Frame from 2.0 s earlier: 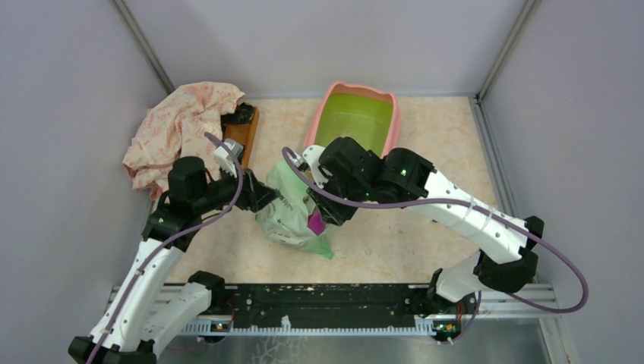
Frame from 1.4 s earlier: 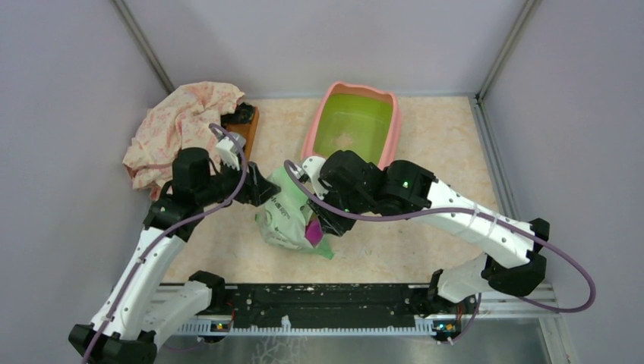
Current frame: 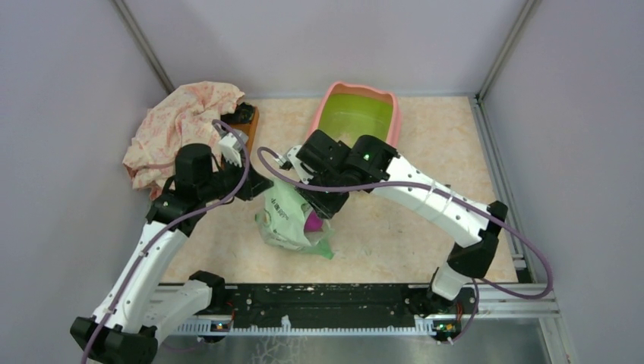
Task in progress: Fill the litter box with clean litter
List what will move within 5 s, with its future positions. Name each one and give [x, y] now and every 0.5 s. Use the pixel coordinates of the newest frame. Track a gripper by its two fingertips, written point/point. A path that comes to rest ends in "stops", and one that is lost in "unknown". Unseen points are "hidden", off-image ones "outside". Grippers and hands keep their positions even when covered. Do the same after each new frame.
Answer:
magenta litter scoop: [314, 219] hidden hidden hidden [311, 218] [319, 223] [325, 225] [331, 222] [336, 217] [335, 219] [333, 222]
robot's right gripper: [321, 215]/[326, 208] [314, 215]/[318, 209] [313, 222]/[317, 216] [302, 217]/[306, 212] [310, 221]/[314, 215] [329, 229]/[333, 223] [336, 232]/[340, 225] [347, 235]/[351, 228] [354, 230]/[359, 224] [354, 233]/[359, 227] [355, 243]/[359, 237]

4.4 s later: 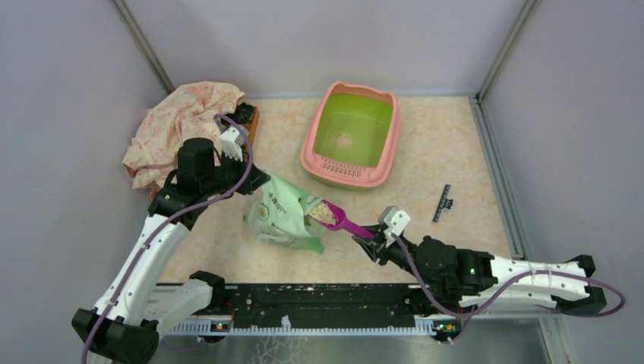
magenta litter scoop: [335, 218] [333, 222] [334, 224] [334, 226] [337, 226] [340, 224] [349, 205] [365, 165] [364, 136] [362, 146] [354, 169]
robot's right gripper: [354, 233]/[359, 227] [355, 242]/[359, 236] [358, 242]/[363, 236] [360, 242]/[364, 235] [360, 244]/[364, 238] [364, 241]/[369, 235] [370, 228]/[375, 222] [376, 192]/[383, 188] [375, 157]/[382, 154] [365, 143]/[371, 140] [366, 144]/[372, 140]

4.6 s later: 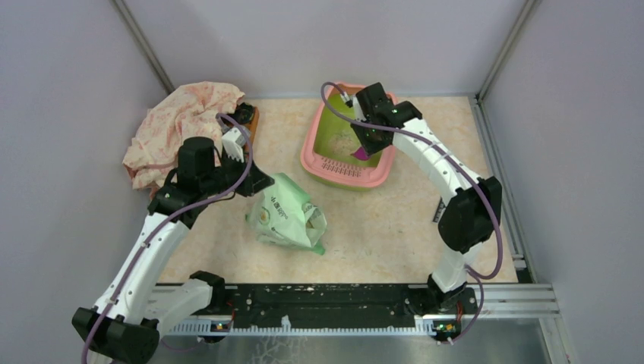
magenta litter scoop: [361, 152] [351, 176] [340, 199] [336, 212] [337, 218] [326, 224] [310, 226] [306, 221] [307, 213] hidden hidden
robot's right gripper: [368, 152]/[373, 149] [368, 146]/[375, 142] [366, 194]/[371, 188] [353, 219]/[357, 212] [357, 224]/[362, 216] [341, 227]/[345, 220] [317, 223]/[320, 215] [311, 223]/[315, 215] [303, 220]/[306, 213] [299, 226]/[303, 220] [307, 225]/[311, 220]

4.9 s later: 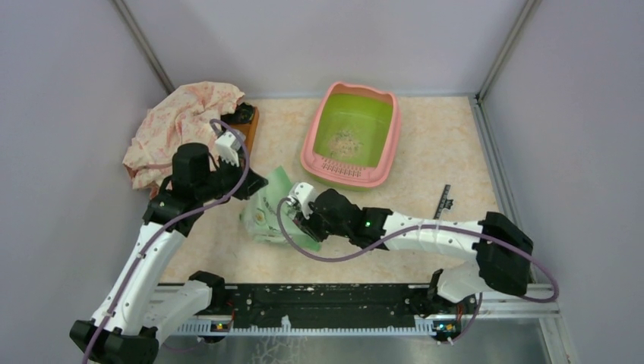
magenta litter scoop: hidden hidden [331, 213] [338, 207] [345, 198] [351, 163] [352, 151] [353, 139] [355, 128] [361, 139] [358, 147]
robot's right gripper: [303, 226]/[306, 220] [324, 224]/[328, 218] [345, 229]/[350, 223] [361, 228]/[366, 222] [367, 221]/[372, 215] [370, 186]/[377, 182] [366, 158]/[373, 156] [359, 154]/[365, 151] [367, 137]/[374, 134] [373, 147]/[379, 144] [371, 155]/[377, 152]

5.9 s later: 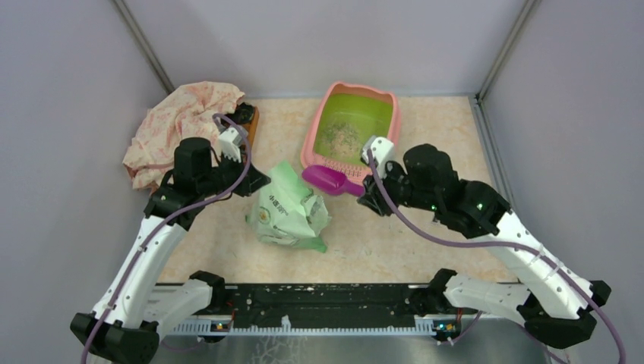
magenta litter scoop: [332, 182] [330, 211] [334, 207] [331, 214] [323, 219] [316, 219] [313, 215] [307, 225] [307, 229] [312, 225] [314, 217]
robot's left gripper: [270, 179]/[270, 179] [265, 180]/[265, 180] [264, 180]/[264, 180] [264, 180]/[264, 180] [265, 181]/[265, 181] [268, 177]/[268, 177] [271, 177]/[271, 177] [264, 182]/[268, 184] [240, 174]/[252, 176] [245, 186]/[257, 188] [249, 191]/[261, 194]
robot's right gripper: [358, 197]/[363, 191] [361, 220]/[366, 213] [363, 219]/[368, 211] [362, 226]/[366, 218] [335, 224]/[339, 217] [325, 222]/[328, 215] [321, 221]/[325, 214] [311, 232]/[315, 224] [311, 237]/[315, 230] [316, 230]/[319, 223] [319, 221]/[323, 214]

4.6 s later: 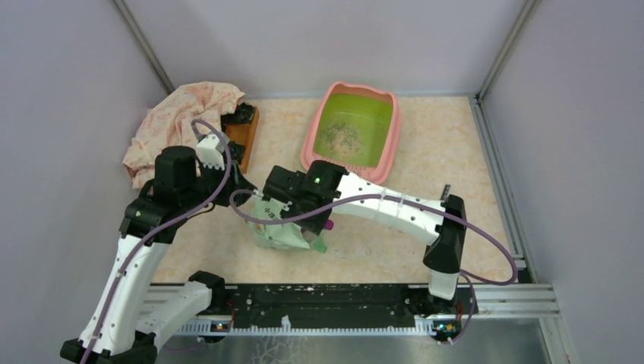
magenta litter scoop: [314, 223] [314, 217] [313, 220] [314, 220] [318, 217] [312, 215] [311, 216] [317, 214] [323, 210] [330, 207] [337, 206]
robot's left gripper: [244, 186]/[257, 189] [250, 194]/[262, 196] [252, 188]/[265, 190] [264, 187]/[264, 187] [264, 188]/[264, 188] [264, 188]/[264, 188] [263, 188]/[263, 188] [262, 186]/[262, 186] [260, 184]/[260, 184] stops
robot's right gripper: [317, 228]/[321, 221] [319, 220]/[323, 213] [316, 229]/[319, 222] [314, 229]/[317, 222] [324, 222]/[327, 215] [317, 224]/[321, 217] [314, 223]/[317, 217] [320, 219]/[324, 212] [343, 230]/[347, 224] [354, 228]/[359, 222] [360, 228]/[365, 222]

